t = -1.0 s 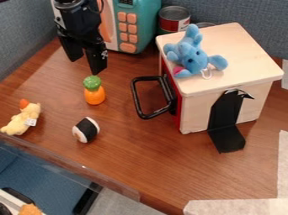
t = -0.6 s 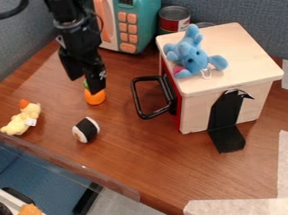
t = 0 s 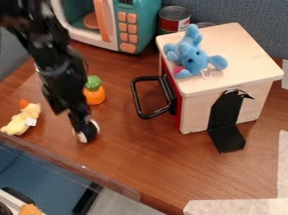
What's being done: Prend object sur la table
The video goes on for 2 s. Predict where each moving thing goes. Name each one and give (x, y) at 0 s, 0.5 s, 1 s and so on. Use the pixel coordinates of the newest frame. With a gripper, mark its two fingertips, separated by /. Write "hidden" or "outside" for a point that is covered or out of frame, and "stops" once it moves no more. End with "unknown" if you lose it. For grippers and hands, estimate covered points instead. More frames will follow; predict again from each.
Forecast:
black and white toy sushi roll: (86, 130) (86, 130) (83, 120) (55, 54) (37, 39)
black robot gripper: (60, 112)/(80, 131) (71, 125)/(92, 140) (73, 118)/(90, 129) (47, 52)/(63, 61) (28, 38)/(45, 46)

